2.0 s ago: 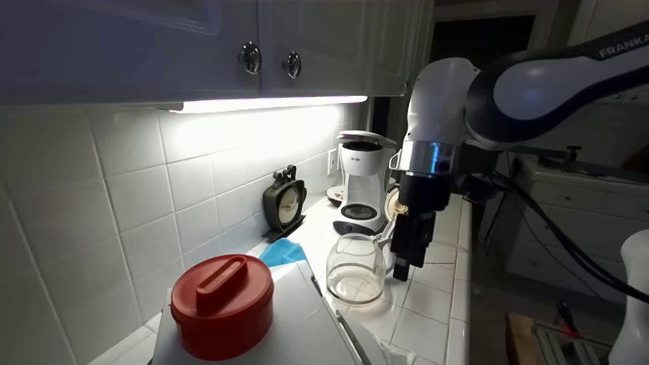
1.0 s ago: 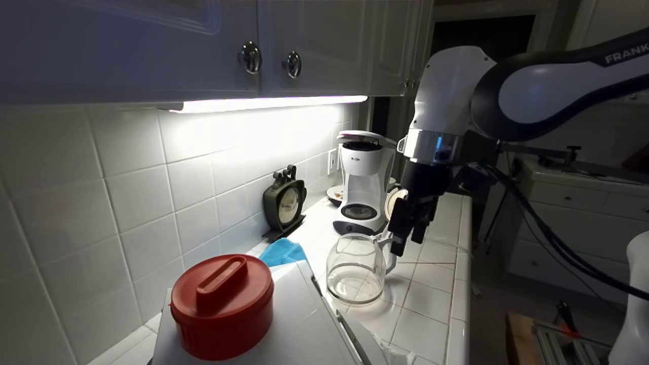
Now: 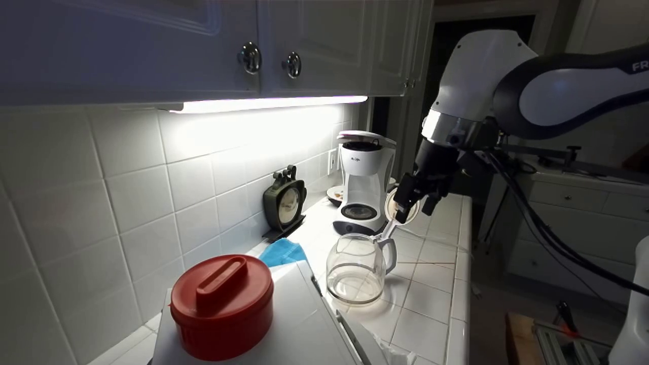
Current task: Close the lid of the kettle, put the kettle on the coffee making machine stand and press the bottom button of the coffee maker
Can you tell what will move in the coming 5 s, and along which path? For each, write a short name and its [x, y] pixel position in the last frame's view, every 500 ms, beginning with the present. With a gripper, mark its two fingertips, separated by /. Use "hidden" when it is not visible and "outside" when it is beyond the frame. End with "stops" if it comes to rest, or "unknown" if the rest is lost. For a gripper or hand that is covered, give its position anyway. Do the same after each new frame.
gripper: [425, 213]/[401, 220] [436, 209]/[411, 213] [439, 200]/[415, 203] [432, 195]/[411, 197] [426, 196]/[407, 198] [401, 199]/[381, 198] [389, 205]/[370, 198] [389, 208]/[369, 200] [397, 217]/[375, 209] [392, 218]/[378, 220] [390, 217]/[379, 221]

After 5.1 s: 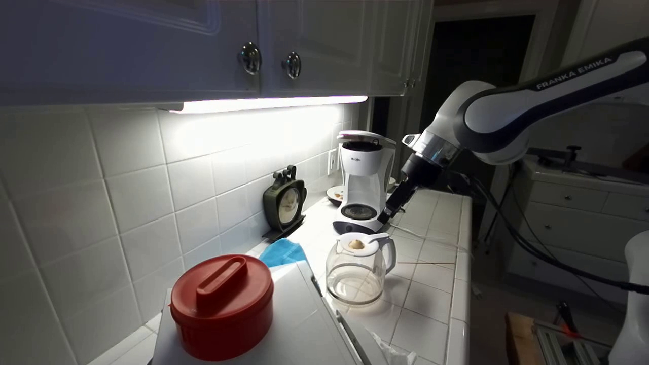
glass kettle with white lid and handle: [358, 267] [358, 267] [358, 267] [358, 267] [358, 267] [355, 260] [361, 262] [364, 263] [369, 269] [375, 271] [380, 270]
gripper: [389, 216]/[381, 222] [385, 220]/[385, 231] [379, 227]/[385, 241] [375, 229]/[386, 245] [377, 236]/[385, 247] [379, 239]/[383, 245] [383, 239]/[389, 244] [385, 238]/[391, 244] [385, 239]/[392, 245] [394, 244]/[404, 248] [393, 240]/[403, 244]

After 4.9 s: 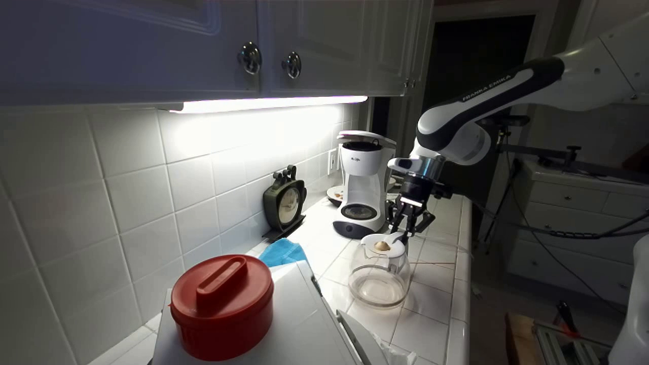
glass kettle with white lid and handle: [380, 271] [375, 266] [365, 260] [363, 258] [355, 248] [342, 234] [343, 228] [343, 222] [348, 215] [355, 212] [359, 211]
gripper: [393, 240]/[403, 245] [392, 239]/[401, 243] [385, 236]/[391, 241] [385, 236]/[391, 240] [376, 228]/[380, 233] [363, 221]/[362, 226] [367, 219]/[363, 223] [366, 213]/[361, 216] [371, 209]/[365, 211] [378, 201]/[372, 202] [382, 203]/[376, 205]

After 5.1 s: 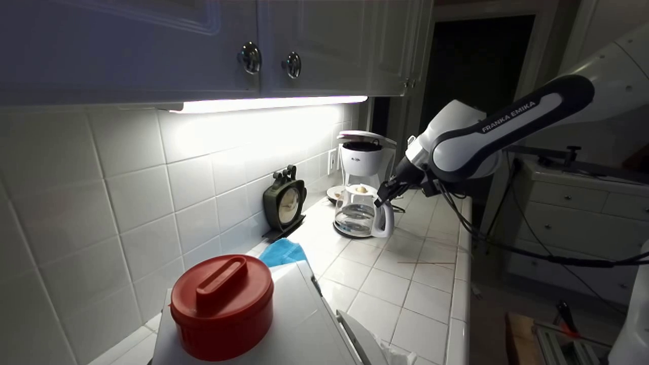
glass kettle with white lid and handle: [360, 211] [364, 209] [369, 206] [366, 203] [364, 200] [364, 199] stops
gripper: [383, 203]/[377, 205] [387, 200]/[381, 201] [391, 196]/[385, 198] [388, 194]/[382, 196] [386, 191]/[380, 193] [387, 190]/[381, 191] [384, 189]/[378, 190] [382, 189]/[376, 190] [381, 189]/[375, 191] [385, 188]/[372, 191] [382, 188]/[365, 193]

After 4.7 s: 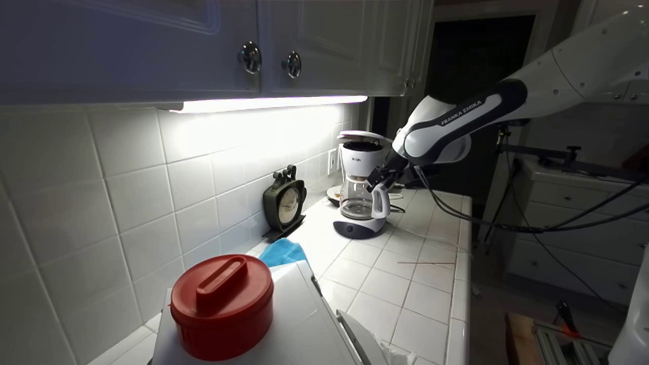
gripper: [386, 187]/[370, 191] [378, 190]/[361, 194] [371, 195]/[354, 200] [360, 203]/[345, 209] [354, 217]/[342, 225] [342, 229]/[337, 233] [339, 230]/[338, 231] [342, 230]/[342, 231] [347, 230]/[346, 230] [351, 229]/[351, 229] [354, 228]/[354, 228]

